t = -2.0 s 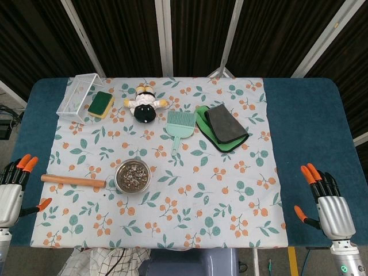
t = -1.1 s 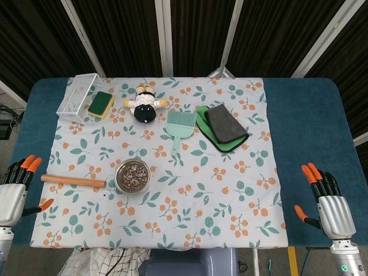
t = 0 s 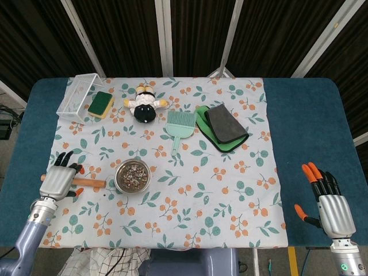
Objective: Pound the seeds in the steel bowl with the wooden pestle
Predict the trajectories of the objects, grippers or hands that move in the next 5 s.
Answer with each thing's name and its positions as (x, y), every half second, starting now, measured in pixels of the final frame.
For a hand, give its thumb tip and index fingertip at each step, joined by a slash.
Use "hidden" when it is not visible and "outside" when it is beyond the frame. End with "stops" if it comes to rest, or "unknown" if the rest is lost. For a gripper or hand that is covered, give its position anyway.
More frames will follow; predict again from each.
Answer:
wooden pestle: (74, 181) (74, 181) (74, 181) (73, 186) (73, 190) (74, 186) (75, 178) (77, 166) (92, 156) (120, 156) (121, 164)
left robot hand: (82, 189)/(83, 172) (91, 190)/(92, 175) (98, 188)/(97, 176) (99, 188)/(98, 178) (99, 186)/(96, 177) (94, 181)/(90, 171) (88, 172)/(82, 162) (84, 161)/(78, 152) (95, 151)/(89, 144) (120, 151)/(115, 144) (121, 158)/(117, 151)

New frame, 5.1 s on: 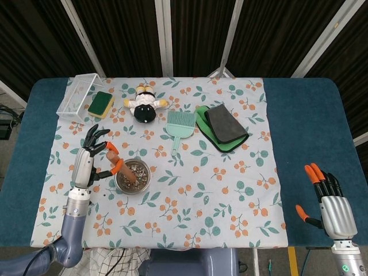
left robot hand: (121, 160)/(117, 153) (122, 162)/(118, 156) (124, 163)/(120, 156) (126, 163)/(122, 156) (127, 165)/(123, 158) (126, 165)/(122, 159) (128, 163)/(124, 157) (128, 164)/(124, 158) (129, 166)/(124, 160) (128, 167)/(124, 161) (126, 165)/(121, 159)

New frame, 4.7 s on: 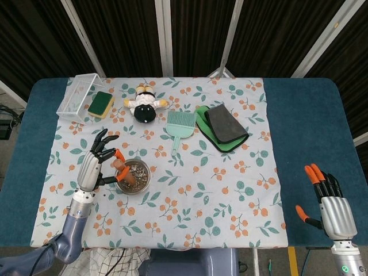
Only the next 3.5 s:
wooden pestle: (124, 172) (121, 166) (89, 156) (58, 163) (62, 167) (70, 167) (86, 151) (87, 147)
left robot hand: (128, 167)/(124, 161) (124, 163)/(120, 157) (94, 154)/(89, 147) (70, 160)/(65, 152) (76, 168)/(76, 158) (81, 175)/(85, 161) (79, 177)/(83, 154) (74, 190)/(70, 154)

